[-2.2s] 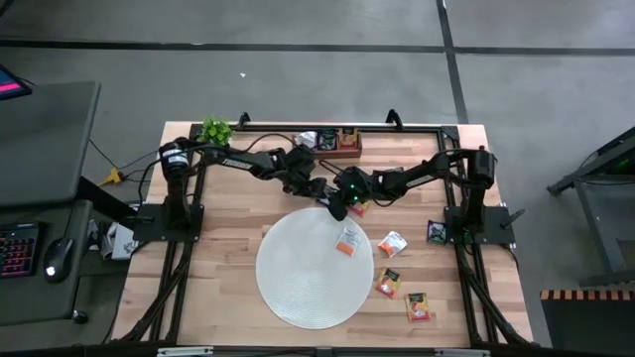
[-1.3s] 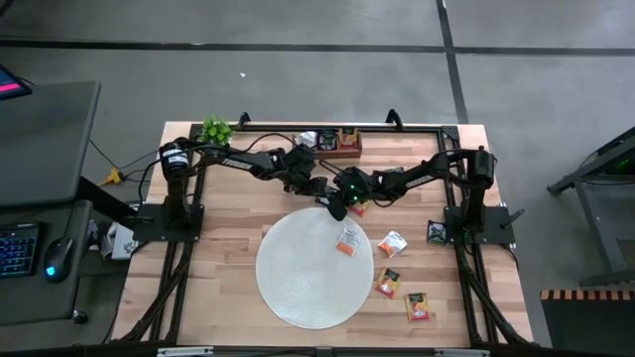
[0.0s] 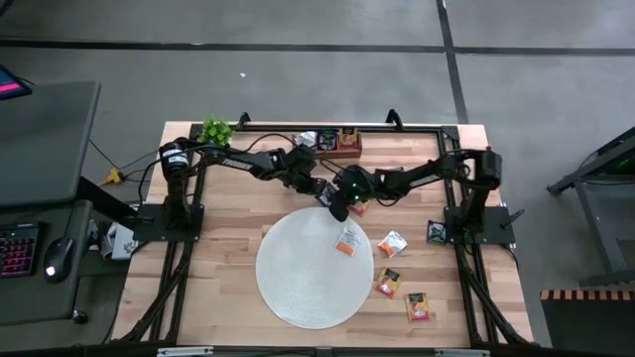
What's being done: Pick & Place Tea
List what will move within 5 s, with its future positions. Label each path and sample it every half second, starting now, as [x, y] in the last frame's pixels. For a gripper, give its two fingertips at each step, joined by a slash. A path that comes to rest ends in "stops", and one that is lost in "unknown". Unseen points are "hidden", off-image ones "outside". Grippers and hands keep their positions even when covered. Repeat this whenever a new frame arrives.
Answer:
black tea bag: [328, 194] [331, 184] [334, 164] [334, 138] [334, 125] [334, 125] [332, 129] [329, 134] [326, 139] stops
robot's left gripper: [321, 193]/[321, 193] [325, 186]/[325, 186] [329, 165]/[329, 165] [329, 135]/[329, 135] [327, 129]/[327, 129] [325, 128]/[325, 128] [325, 134]/[325, 134] [321, 136]/[321, 136] stops
robot's right gripper: [328, 199]/[328, 198] [346, 181]/[347, 180] [358, 178]/[359, 177] [359, 188]/[360, 187] [362, 179]/[362, 178] stops

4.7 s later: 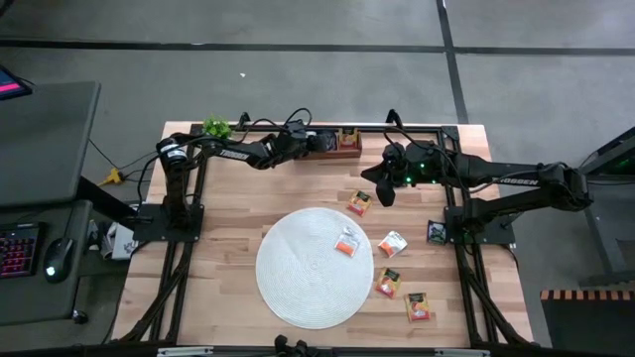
robot's left gripper: [320, 140]/[322, 139] [322, 136]/[326, 136] [337, 125]/[338, 125] [353, 116]/[353, 117] [363, 131]/[362, 133] [363, 153]/[362, 156] [342, 124]/[340, 128] [300, 114]/[299, 119] [271, 155]/[271, 159] [271, 176]/[272, 181] [271, 177]/[272, 181]
robot's right gripper: [361, 175]/[361, 174] [361, 175]/[361, 174] [366, 172]/[367, 170] [371, 168]/[372, 167] [395, 150]/[396, 150] [412, 162]/[414, 161] [402, 174]/[411, 173] [398, 168]/[412, 165] [396, 169]/[409, 165] [395, 174]/[408, 171] [393, 173]/[406, 171]

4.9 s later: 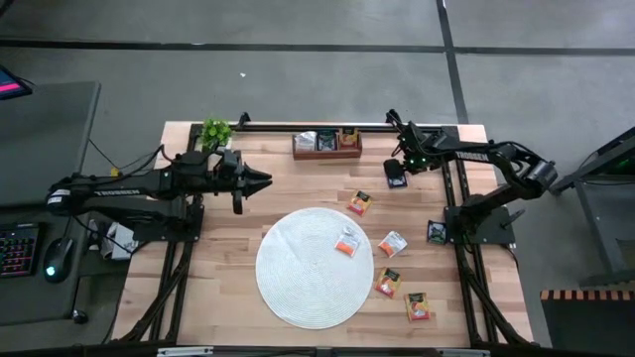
black tea bag: [396, 178] [396, 178] [396, 178] [398, 178] [399, 178] [398, 180] [393, 170] [376, 153] [350, 132] [335, 134] [325, 138]
robot's right gripper: [393, 173]/[406, 171] [393, 175]/[405, 172] [393, 178]/[405, 176] [397, 178]/[404, 177] [402, 177]/[403, 177] [401, 174]/[401, 174] [398, 162]/[398, 162] [380, 139]/[380, 139] [356, 128]/[356, 128] [341, 130]/[341, 130] [331, 131]/[331, 131]

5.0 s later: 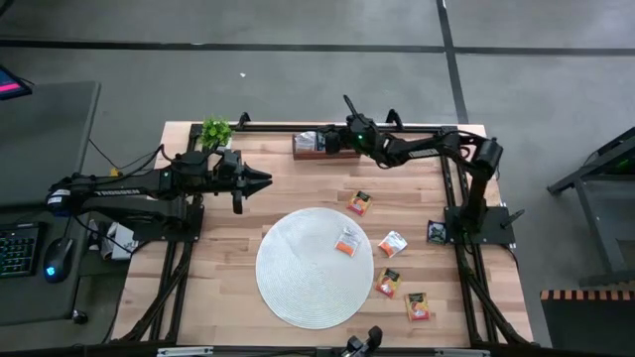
robot's right gripper: [331, 131]/[331, 131] [333, 132]/[333, 132] [334, 132]/[334, 132] [332, 137]/[332, 137] [329, 135]/[331, 135] [327, 139]/[332, 138] [330, 136]/[336, 133] [348, 156]/[353, 150] [361, 175]/[365, 168] [366, 187]/[372, 181] [370, 200]/[378, 195]

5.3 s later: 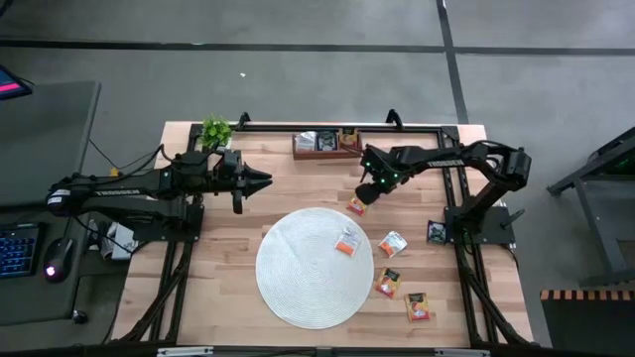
yellow and red tea bag: [360, 203] [360, 203] [360, 203] [360, 203] [360, 203] [358, 204] [355, 205] [354, 206] [354, 208] [354, 203] [354, 190]
robot's right gripper: [368, 198]/[375, 194] [364, 201]/[377, 195] [361, 201]/[374, 195] [362, 200]/[375, 194] [362, 203]/[374, 200] [357, 207]/[369, 203] [359, 210]/[369, 208] [363, 211]/[368, 209] [367, 209]/[367, 209] [366, 206]/[366, 206] [365, 191]/[365, 191]

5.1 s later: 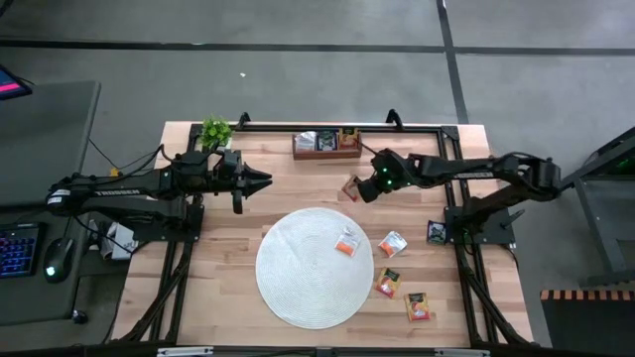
yellow and red tea bag: [354, 187] [353, 172] [350, 154] [347, 136] [343, 134] [346, 136] stops
robot's right gripper: [365, 188]/[365, 188] [365, 163]/[365, 163] [368, 123]/[368, 123] [360, 122]/[360, 122] [350, 127]/[350, 127] [354, 128]/[354, 128] [359, 129]/[359, 129] [357, 134]/[357, 134] [357, 137]/[357, 137] [358, 137]/[358, 137] [358, 135]/[359, 132]

